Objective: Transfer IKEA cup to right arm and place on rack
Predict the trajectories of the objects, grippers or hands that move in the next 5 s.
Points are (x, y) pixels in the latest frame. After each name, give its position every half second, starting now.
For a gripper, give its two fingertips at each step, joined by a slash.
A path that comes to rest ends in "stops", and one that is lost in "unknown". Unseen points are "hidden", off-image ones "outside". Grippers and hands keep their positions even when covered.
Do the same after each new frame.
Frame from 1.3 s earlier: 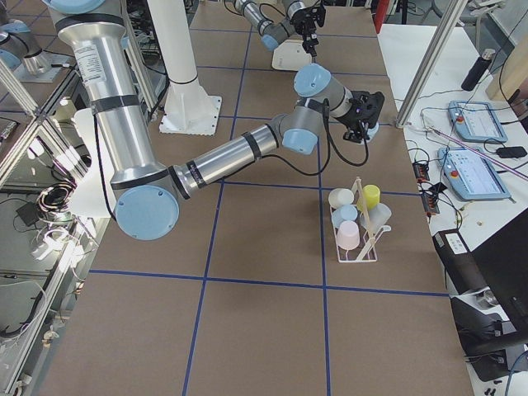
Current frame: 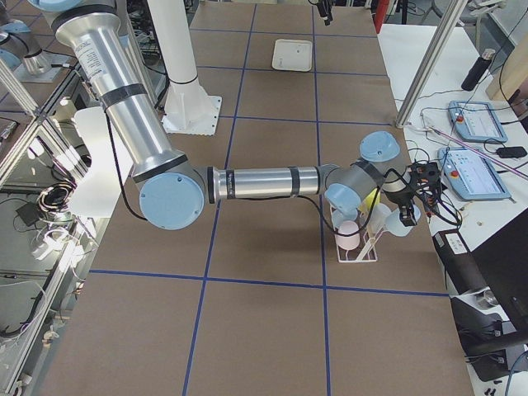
light blue cup: (402, 220) (397, 225) (392, 229) (387, 232) (384, 234) stops
robot's left gripper: (330, 21)/(328, 25) (329, 20)/(326, 24) (328, 20)/(325, 24) (328, 19)/(325, 23) (328, 19)/(325, 22) (329, 15)/(326, 19) outside/(325, 6) outside outside outside outside
robot's right gripper: (411, 205)/(413, 223) (406, 211)/(408, 229) (401, 214)/(403, 232) (395, 216)/(397, 234) (391, 213)/(394, 234) (390, 206)/(393, 230) (366, 216)/(369, 243) (337, 249)/(344, 278) (312, 262)/(319, 293) (302, 256)/(308, 286) (298, 243)/(304, 272)

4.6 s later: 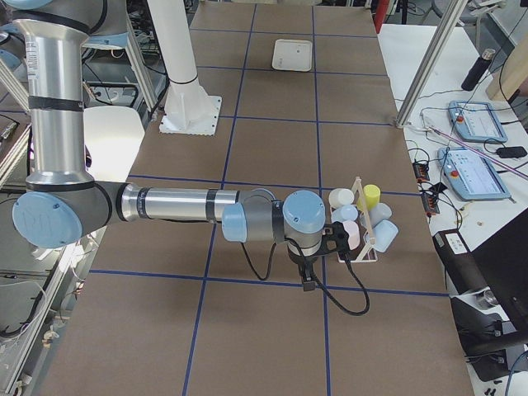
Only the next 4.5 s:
robot's right gripper: (300, 253)/(306, 283) (299, 240)/(305, 269) (300, 232)/(307, 259) (304, 227)/(310, 254) (304, 223)/(311, 250) (304, 224)/(311, 251) (302, 229)/(309, 256) (302, 228)/(310, 255) (299, 223)/(305, 251) (300, 224)/(307, 251)

